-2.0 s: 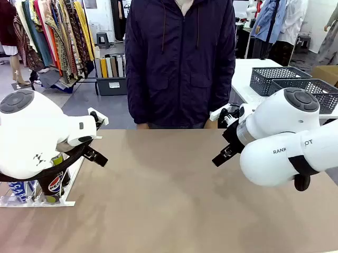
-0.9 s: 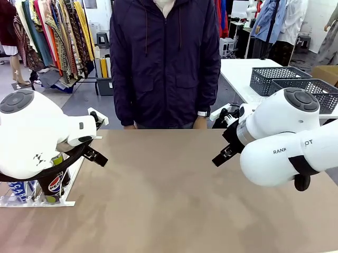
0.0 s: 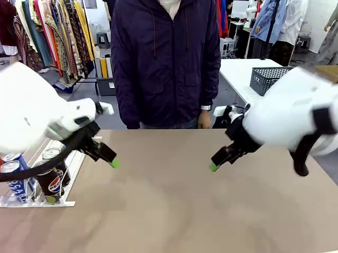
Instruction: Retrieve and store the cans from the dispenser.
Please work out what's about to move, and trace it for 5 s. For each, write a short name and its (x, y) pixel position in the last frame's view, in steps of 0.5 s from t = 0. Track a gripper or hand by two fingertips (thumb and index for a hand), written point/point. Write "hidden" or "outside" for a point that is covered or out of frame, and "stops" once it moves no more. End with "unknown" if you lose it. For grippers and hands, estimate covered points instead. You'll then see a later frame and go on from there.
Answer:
dark gray plastic basket: (305, 96) (305, 96) (305, 96) (305, 96) (288, 121) (271, 145) (270, 153) (269, 160) (268, 163) stops
hand on the left: (140, 141)/(136, 147) (177, 138)/(173, 145) (277, 102)/(278, 108) (297, 89)/(306, 96) (266, 99)/(270, 111) (235, 110)/(234, 125) (198, 122)/(196, 134) (161, 134)/(157, 142) (140, 140)/(136, 147) outside (136, 141)/(132, 147)
hand on the right: (199, 126)/(202, 131) (222, 123)/(226, 128) (278, 77)/(286, 76) (277, 79)/(281, 78) (269, 93)/(279, 97) (260, 107)/(276, 116) (237, 116)/(248, 124) (213, 125)/(219, 131) (203, 129)/(207, 135) (201, 131)/(205, 138) (202, 131)/(205, 137)
robot's left gripper: (115, 167)/(98, 159) (48, 118)/(42, 129) outside outside outside outside outside (8, 164)/outside (23, 167)/outside (29, 173)/outside (27, 176)/(1, 180)
robot's right gripper: (231, 163)/(213, 170) (276, 132)/(274, 120) outside outside stops

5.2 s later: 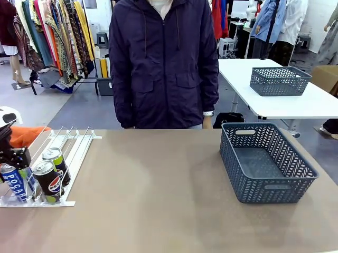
blue Pocari Sweat can: (15, 183) (15, 183) (8, 171) (1, 156) hidden (55, 126) (106, 154) (157, 182) stops
blue Pocari Sweat can: (20, 171) (20, 171) (15, 178) (11, 183) stops
hand on the left: (136, 141)/(132, 147) (140, 140)/(136, 146) (155, 137)/(151, 143) (163, 133)/(159, 140) (164, 132)/(160, 139) (164, 133)/(160, 140) outside outside outside outside (176, 129)/(172, 137)
hand on the right: (202, 130)/(206, 137) (206, 127)/(211, 133) (210, 128)/(214, 133) (216, 129)/(220, 136) (218, 130)/(222, 137) (220, 131)/(223, 137) (220, 131)/(223, 137) (220, 131)/(223, 137) (219, 131)/(223, 137) (218, 131)/(222, 137) (216, 129)/(220, 136)
robot's left gripper: (25, 177)/(4, 181) (24, 177)/(5, 180) (7, 164)/outside outside outside (53, 121)/(36, 123) (157, 159)/(141, 155) (165, 183)/(150, 176) (165, 183)/(149, 176) (171, 174)/(146, 164) (143, 141)/(116, 138)

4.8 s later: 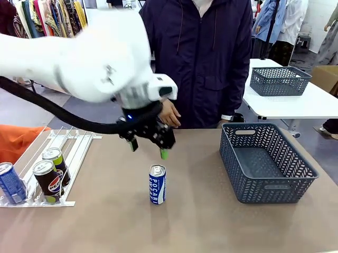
blue Pocari Sweat can: (157, 184) (157, 184) (163, 180) (224, 145) (251, 135) (254, 140) (256, 143) stops
hand on the left: (180, 116)/(180, 125) (171, 148)/(161, 155) (171, 162)/(167, 173) (233, 130)/(231, 141) (239, 121)/(236, 130) (206, 126)/(202, 134) (179, 130)/(175, 137) (178, 131)/(173, 138) (177, 131)/(172, 138) (163, 134)/(159, 141) (148, 139)/(143, 146)
hand on the right: (217, 131)/(220, 137) (215, 128)/(219, 134) (212, 126)/(216, 132) outside outside outside (239, 129)/(243, 136) (238, 130)/(242, 136) (237, 130)/(241, 136) (231, 133)/(235, 139) (212, 135)/(215, 142)
robot's left gripper: (164, 157)/(137, 149) (70, 121)/(53, 130) outside outside outside outside outside outside (12, 162)/outside (18, 175)/outside (22, 175)/outside

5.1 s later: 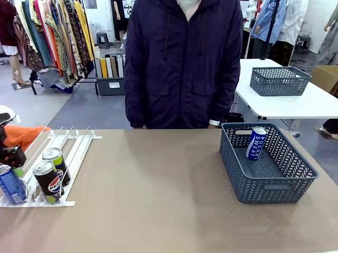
blue Pocari Sweat can: (11, 183) (10, 181) (9, 176) hidden hidden (77, 126) (111, 146) (146, 166) (160, 174) stops
hand on the left: (145, 140)/(140, 147) (147, 141)/(142, 147) (155, 140)/(150, 146) (157, 139)/(153, 145) (157, 139)/(152, 145) (157, 139)/(152, 145) outside outside outside outside (168, 125)/(164, 131)
hand on the right: (207, 136)/(211, 142) (210, 136)/(214, 142) (214, 134)/(218, 140) (216, 132)/(220, 138) (216, 131)/(220, 137) (216, 130)/(220, 137) (215, 130)/(218, 137) stops
robot's left gripper: (21, 175)/outside (18, 175)/outside (1, 151)/outside outside outside (75, 117)/(60, 117) (159, 150)/(146, 146) (168, 172)/(155, 165) (169, 172)/(156, 164) (176, 160)/(155, 150) (138, 127)/(119, 122)

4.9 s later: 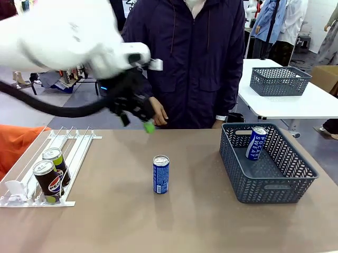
dark gray plastic basket: (268, 163) (268, 163) (268, 163) (268, 163) (268, 163) (268, 163) (268, 163) (268, 163) (268, 163) (269, 158) (275, 144)
blue Pocari Sweat can: (256, 143) (256, 143) (256, 143) (256, 143) (256, 143) (256, 143) (256, 143) (256, 143) (256, 143) (256, 140) (260, 129)
blue Pocari Sweat can: (161, 174) (161, 174) (203, 133) (236, 138) (238, 141) (238, 143) (238, 143) (238, 143) (238, 143) (238, 139) (244, 128)
hand on the left: (167, 118)/(165, 124) (172, 152)/(156, 161) (207, 118)/(198, 132) (247, 125)/(240, 133) (220, 108)/(217, 113) (186, 117)/(183, 122) (174, 130)/(171, 136) (187, 130)/(183, 139) (226, 123)/(220, 139) (227, 124)/(228, 142) (231, 116)/(234, 132)
hand on the right: (212, 131)/(215, 137) (213, 128)/(217, 134) (215, 126)/(219, 133) outside (230, 127)/(233, 133) (233, 128)/(236, 134) (236, 127)/(240, 133) (245, 124)/(250, 132) (276, 118)/(286, 132) (266, 123)/(276, 127) (263, 113)/(272, 115)
robot's left gripper: (153, 132)/(132, 125) (41, 114)/(32, 123) outside outside outside outside (10, 150)/outside (23, 151)/outside (44, 158)/(17, 159) (59, 165)/(31, 166) (59, 171)/(31, 171)

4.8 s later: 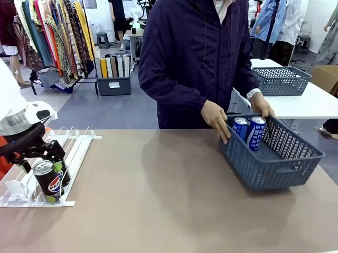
dark gray plastic basket: (271, 152) (280, 133) (290, 115) (299, 96) stops
blue Pocari Sweat can: (256, 134) (267, 121) (277, 109) (288, 96) stops
blue Pocari Sweat can: (239, 134) (253, 120) (267, 106) (281, 92) stops
black and lime Pepsi can: (49, 182) (47, 179) (45, 177) (43, 174) (14, 148) (7, 140) (24, 133) (139, 140) (183, 163) (177, 164) (177, 167)
black and lime Pepsi can: (57, 168) (57, 168) (57, 168) (57, 168) (51, 178) (49, 182) stops
hand on the left: (227, 119)/(230, 137) (237, 111)/(240, 126) (247, 104)/(250, 116) (258, 97)/(260, 105) (188, 129)/(183, 136) (158, 138)/(154, 144) (160, 139)/(155, 145) (156, 138)/(151, 144) outside outside (257, 76)/(258, 83)
hand on the right: (264, 116)/(274, 120) (260, 107)/(269, 109) (257, 97)/(264, 98) (253, 87)/(259, 86) (225, 122)/(226, 129) (217, 128)/(222, 134) (217, 127)/(221, 134) (215, 127)/(219, 133) (219, 130)/(223, 135) (224, 124)/(227, 128) (247, 66)/(252, 72)
robot's left gripper: (58, 170)/(30, 171) (59, 172)/(32, 172) (55, 176)/(37, 175) (51, 170)/(33, 169) (9, 130)/outside (5, 128)/outside (19, 127)/outside (148, 129)/(130, 125) (199, 164)/(185, 156) (185, 163)/(172, 155) (185, 165)/(172, 157)

